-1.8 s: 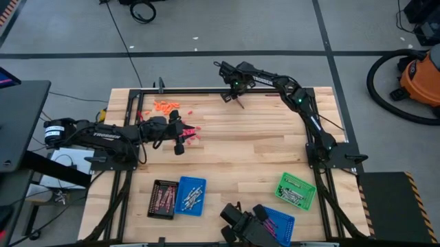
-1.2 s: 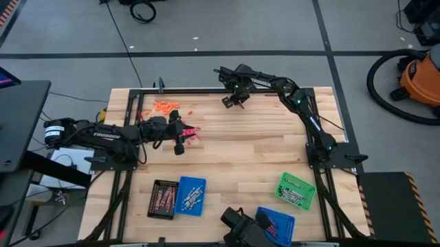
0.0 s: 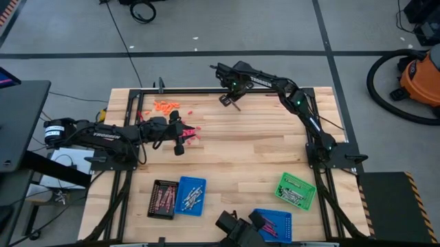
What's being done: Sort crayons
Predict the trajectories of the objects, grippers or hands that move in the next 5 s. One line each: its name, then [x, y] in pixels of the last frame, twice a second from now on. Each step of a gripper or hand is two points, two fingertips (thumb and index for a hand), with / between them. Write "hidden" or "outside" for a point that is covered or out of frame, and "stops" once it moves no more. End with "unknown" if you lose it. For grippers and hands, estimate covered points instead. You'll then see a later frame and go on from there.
robot's right gripper: [234, 102]/[235, 102] [228, 102]/[231, 100] [228, 104]/[234, 100] [232, 104]/[238, 100] [232, 111]/[237, 108] [233, 108]/[238, 105] [230, 108]/[235, 105] [226, 109]/[231, 106] [225, 103]/[229, 101] [229, 104]/[230, 104] [232, 101]/[232, 101]

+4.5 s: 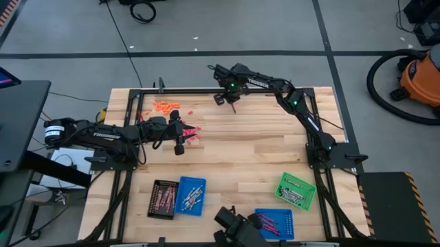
pink crayon: [233, 107] [233, 107] [233, 107] [222, 110] [210, 113] [204, 115] [198, 118] [196, 120] hidden hidden hidden
robot's left gripper: [196, 128]/[196, 134] [196, 130]/[197, 136] [196, 130]/[197, 136] [196, 130]/[197, 136] [196, 130]/[197, 136] [193, 127]/[195, 132] [188, 119]/[191, 123] [190, 117]/[192, 122] [190, 115]/[192, 122] [198, 119]/[197, 127] [198, 116]/[198, 124]
robot's right gripper: [229, 104]/[230, 104] [232, 101]/[232, 101] [232, 104]/[232, 104] [232, 108]/[232, 108] [233, 101]/[233, 101] [226, 102]/[226, 102] [211, 113]/[212, 112] [218, 116]/[219, 114] [222, 122]/[224, 118] [224, 132]/[226, 127] [225, 137]/[226, 132]

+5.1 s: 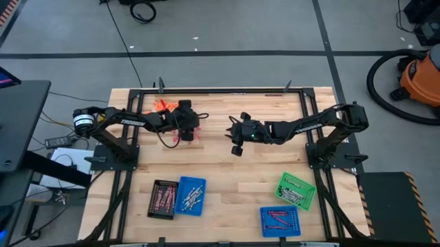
hand on the left: outside outside outside outside [177, 240]/[170, 246] [178, 239]/[163, 238] [180, 240]/[165, 238] [181, 240]/[167, 239] [183, 241]/[169, 239] outside outside
robot's left gripper: [197, 115]/[198, 122] [196, 110]/[197, 117] [196, 110]/[195, 116] [196, 111]/[194, 117] [196, 109]/[195, 115] [193, 111]/[189, 117] [197, 115]/[192, 120] [196, 116]/[194, 118] [195, 117]/[195, 117] [197, 113]/[197, 113] [208, 119]/[208, 119]
robot's right gripper: [225, 136]/[226, 131] [217, 130]/[218, 125] [218, 131]/[218, 126] [217, 135]/[218, 130] [218, 130]/[219, 125] [217, 135]/[218, 131] [217, 137]/[217, 133] [217, 138]/[217, 133] [217, 137]/[218, 133] [225, 137]/[225, 133] [225, 129]/[226, 124]

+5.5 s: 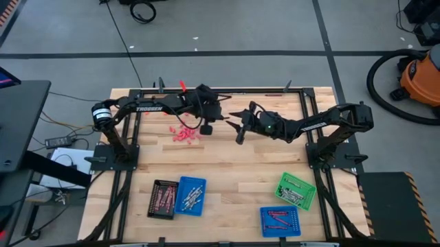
pink crayon: [228, 118] [229, 118] [231, 118] [230, 126] [241, 159] [266, 200] [279, 219] stops
robot's left gripper: [223, 118]/[222, 118] [229, 118]/[229, 118] [230, 117]/[230, 117] [225, 119]/[224, 126] [215, 135]/[213, 141] [210, 141]/[209, 147] [214, 137]/[213, 143] [218, 135]/[218, 141] [223, 136]/[222, 142] [210, 138]/[210, 144] [200, 133]/[200, 139]
robot's right gripper: [226, 121]/[229, 114] [226, 118]/[229, 111] [228, 116]/[229, 114] [228, 122]/[229, 120] [236, 158]/[235, 157] [264, 201]/[264, 200] [284, 221]/[284, 219] [287, 223]/[287, 219] [263, 179]/[263, 174] [253, 140]/[255, 135] [245, 123]/[248, 119]

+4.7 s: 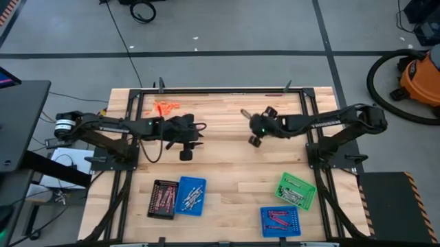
hand on the right: outside outside outside outside outside outside [269, 239]/[285, 237] [267, 237]/[282, 235] [266, 235]/[282, 232] [277, 236]/[294, 231] [285, 235]/[302, 230]
robot's left gripper: [204, 137]/[203, 143] [196, 130]/[196, 136] [194, 125]/[195, 131] [192, 124]/[193, 129] [194, 120]/[195, 126] stops
robot's right gripper: [251, 127]/[253, 123] [242, 115]/[245, 112] [243, 104]/[246, 102] [243, 102]/[247, 100] [243, 96]/[247, 95] [244, 95]/[247, 94] [251, 96]/[255, 95] [251, 92]/[255, 92] [247, 91]/[251, 91] [254, 96]/[258, 96] [268, 96]/[271, 96]

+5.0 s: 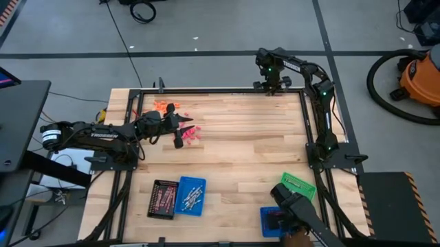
hand on the right: [285, 235]/[302, 230] [288, 229]/[305, 224] [289, 227]/[306, 222] [293, 228]/[308, 221] [296, 228]/[311, 220] [295, 230]/[311, 218] [295, 229]/[311, 219] [296, 228]/[311, 217] [297, 227]/[312, 214] stops

